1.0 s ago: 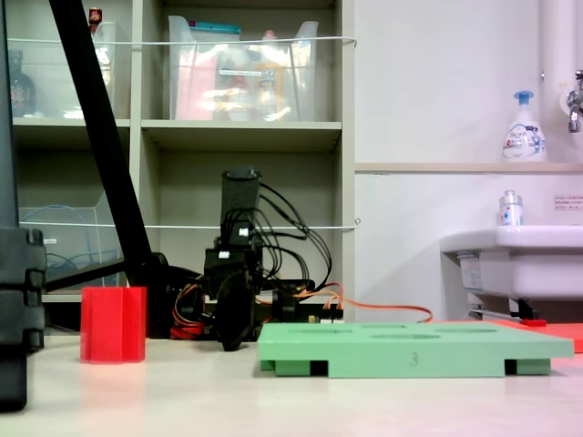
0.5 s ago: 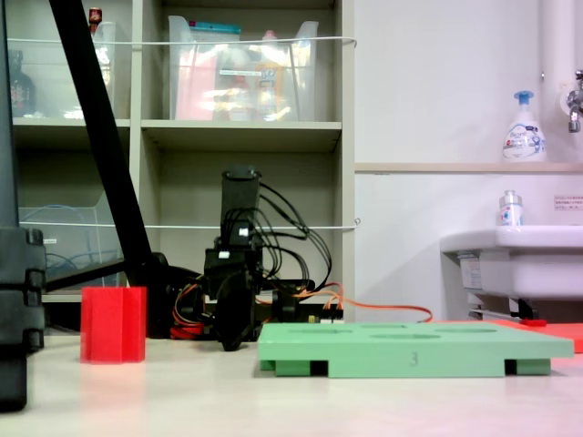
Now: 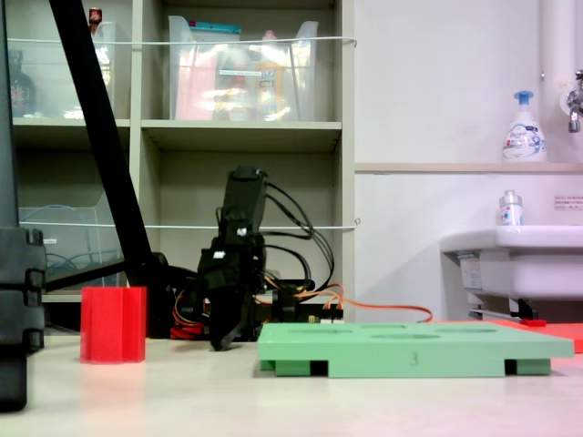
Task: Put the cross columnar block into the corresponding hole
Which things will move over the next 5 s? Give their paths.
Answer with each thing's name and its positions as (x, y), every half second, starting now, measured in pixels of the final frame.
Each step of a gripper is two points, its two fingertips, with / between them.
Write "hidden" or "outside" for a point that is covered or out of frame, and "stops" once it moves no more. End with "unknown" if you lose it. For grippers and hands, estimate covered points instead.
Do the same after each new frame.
red cross-shaped block: (113, 325) (113, 325) (113, 325) (113, 325) (113, 325) (115, 325) (138, 318) (189, 301) (241, 284) (284, 278) (315, 288)
black robot gripper: (216, 349)/(220, 349) (164, 337)/(208, 347) (128, 272)/(194, 294) (98, 241)/(183, 267) (73, 275)/(173, 297) (66, 298)/(161, 317) (95, 301)/(177, 316) (152, 285)/(229, 296) (209, 268)/(281, 277) (255, 263)/(325, 269) (285, 275)/(355, 278)

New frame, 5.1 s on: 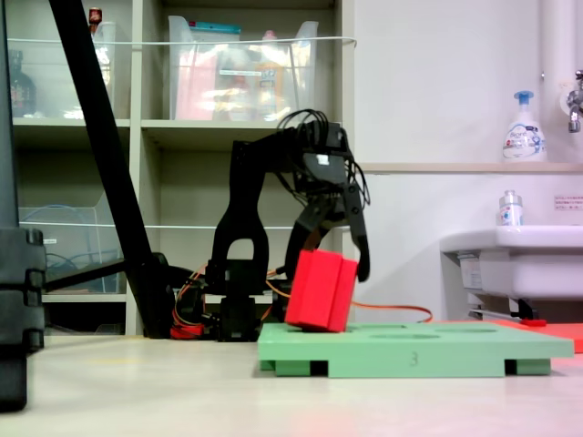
red cross-shaped block: (322, 290) (325, 290) (329, 291) (326, 293) (324, 294) (325, 298) (326, 301) (326, 309) (324, 319) (322, 324) (322, 324)
black robot gripper: (291, 278)/(362, 280) (294, 277)/(365, 281) (296, 279)/(367, 284) (292, 282)/(362, 287) (289, 282)/(359, 286) (291, 285)/(362, 290) (294, 287)/(364, 294) (292, 294)/(363, 301) (281, 294)/(362, 307) (261, 224)/(345, 250) (228, 168)/(287, 207)

